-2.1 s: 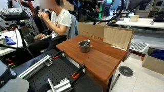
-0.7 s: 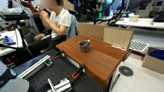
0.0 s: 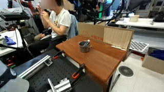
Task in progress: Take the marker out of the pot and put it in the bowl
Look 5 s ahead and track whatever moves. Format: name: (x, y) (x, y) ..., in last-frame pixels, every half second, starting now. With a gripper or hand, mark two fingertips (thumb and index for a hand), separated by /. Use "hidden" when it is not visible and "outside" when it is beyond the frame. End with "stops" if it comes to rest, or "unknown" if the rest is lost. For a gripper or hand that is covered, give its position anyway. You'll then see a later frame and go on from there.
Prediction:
human hand on the left: (39, 6)/(37, 5) (39, 6)/(38, 5) (39, 6)/(37, 5) (39, 6)/(37, 5) (39, 6)/(37, 5) (39, 6)/(37, 5) (40, 11)/(37, 10) (42, 16)/(39, 15) (44, 20)/(41, 20) stops
human hand on the right: (44, 12)/(42, 11) (44, 12)/(42, 11) (44, 12)/(42, 11) (44, 12)/(42, 12) (44, 12)/(42, 12) (44, 12)/(42, 12) (44, 12)/(42, 12) (45, 12)/(40, 12) (45, 12)/(38, 13) (45, 12)/(36, 13) (44, 13)/(35, 13)
gripper: (95, 24)/(80, 19) (95, 24)/(80, 19) (93, 25)/(80, 19) (92, 33)/(82, 26) (91, 40)/(84, 34) (89, 44)/(83, 38) (89, 45)/(83, 39) (89, 45)/(83, 40) (89, 45)/(86, 43) (87, 44)/(86, 43) (88, 43)/(86, 42)

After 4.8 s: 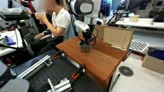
black and white marker: (85, 44) (87, 41) (94, 31) (101, 32) (103, 40) (104, 48) (105, 51) stops
human hand on the right: (44, 13)/(36, 13) (44, 13)/(35, 12) (45, 12)/(37, 10) (45, 10)/(40, 9) (45, 11)/(39, 10) (44, 11)/(38, 11) (44, 11)/(37, 11) (44, 11)/(38, 11) stops
gripper: (87, 44)/(86, 43) (90, 39)/(89, 37) (96, 29)/(95, 27) (104, 30)/(103, 28) (107, 40)/(106, 38) (107, 50)/(106, 49) (108, 52)/(107, 50) (110, 54)/(105, 48) (112, 53)/(106, 46) (114, 44)/(106, 38) (114, 45)/(107, 39)

